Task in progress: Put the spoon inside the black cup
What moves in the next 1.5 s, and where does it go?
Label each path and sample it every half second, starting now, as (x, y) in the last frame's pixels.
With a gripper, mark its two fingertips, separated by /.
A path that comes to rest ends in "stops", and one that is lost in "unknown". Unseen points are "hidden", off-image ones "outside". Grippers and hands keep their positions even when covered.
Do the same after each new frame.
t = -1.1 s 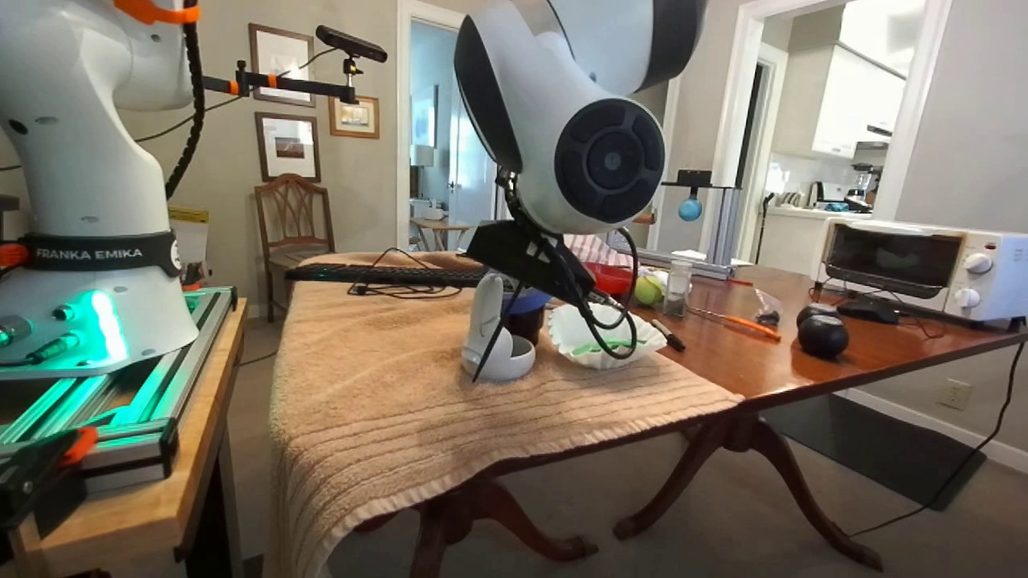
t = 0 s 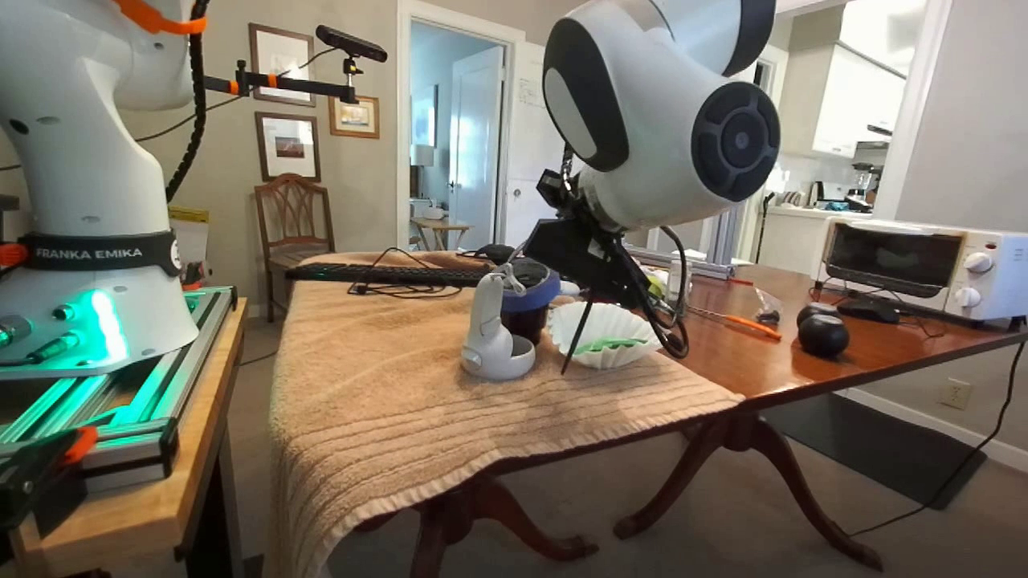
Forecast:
metal spoon: (517, 257) (519, 261) (522, 271) (522, 277)
gripper: (562, 217)/(558, 215) (562, 222)/(558, 219) (572, 225)/(560, 219) (590, 234)/(545, 212)

